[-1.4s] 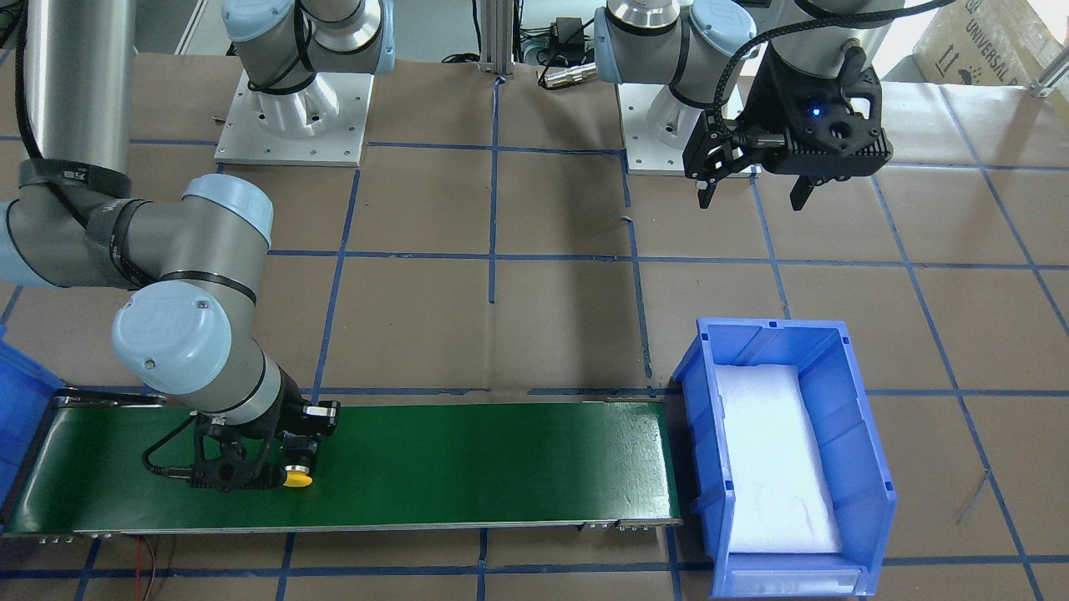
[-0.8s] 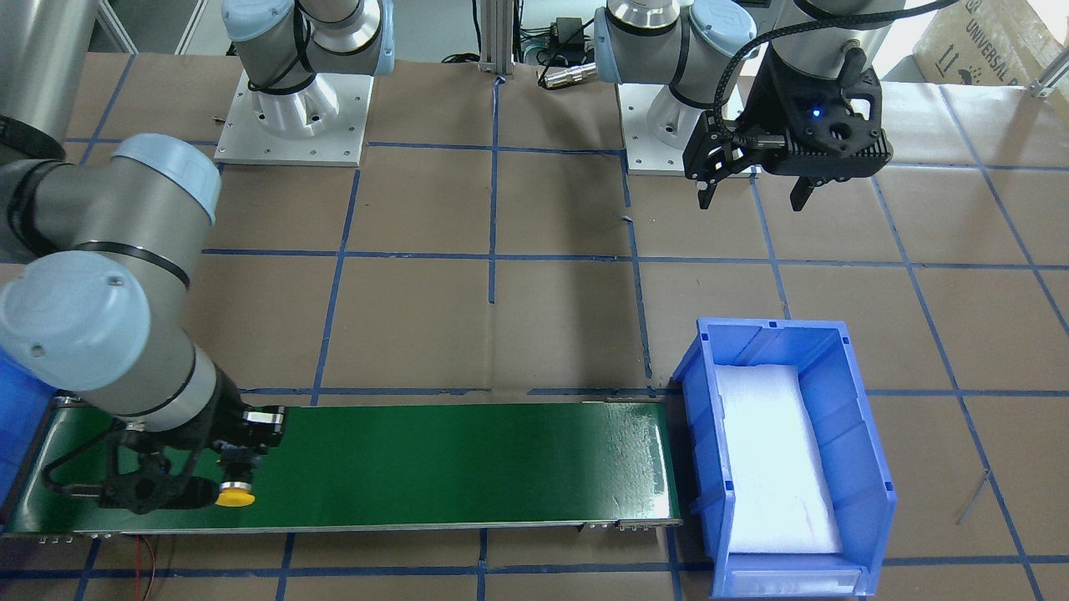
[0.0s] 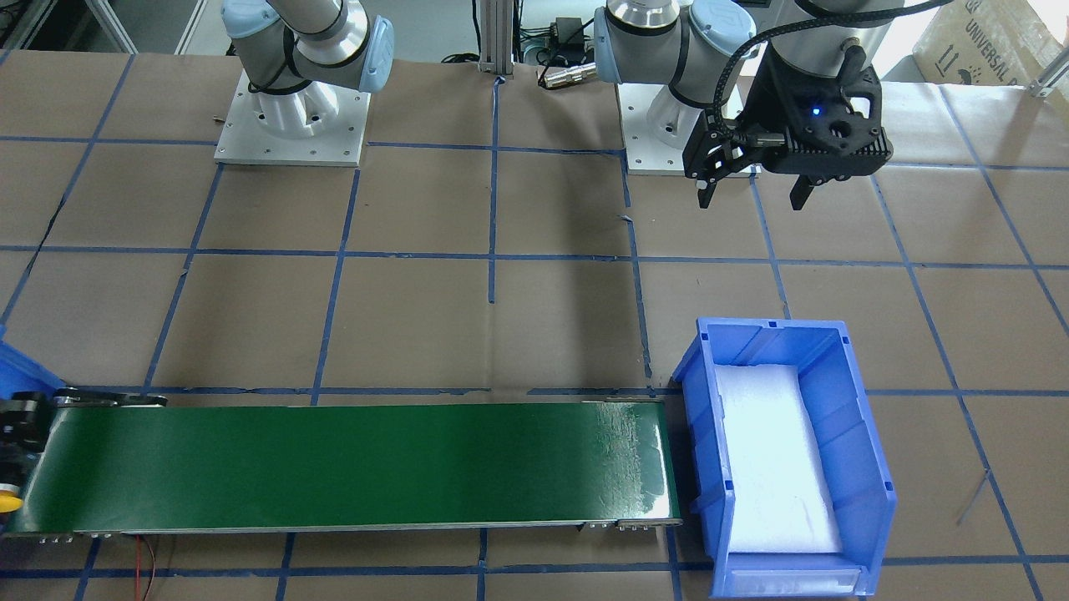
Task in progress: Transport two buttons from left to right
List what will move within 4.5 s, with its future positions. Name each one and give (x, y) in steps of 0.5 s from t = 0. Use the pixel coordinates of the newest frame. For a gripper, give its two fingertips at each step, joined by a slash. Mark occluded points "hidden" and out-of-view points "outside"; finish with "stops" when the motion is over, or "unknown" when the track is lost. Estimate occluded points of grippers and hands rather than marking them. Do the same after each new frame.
robot's right gripper: outside outside outside outside outside outside outside (189, 304)/(92, 312) (279, 247)/(191, 248) (289, 257)/(200, 258)

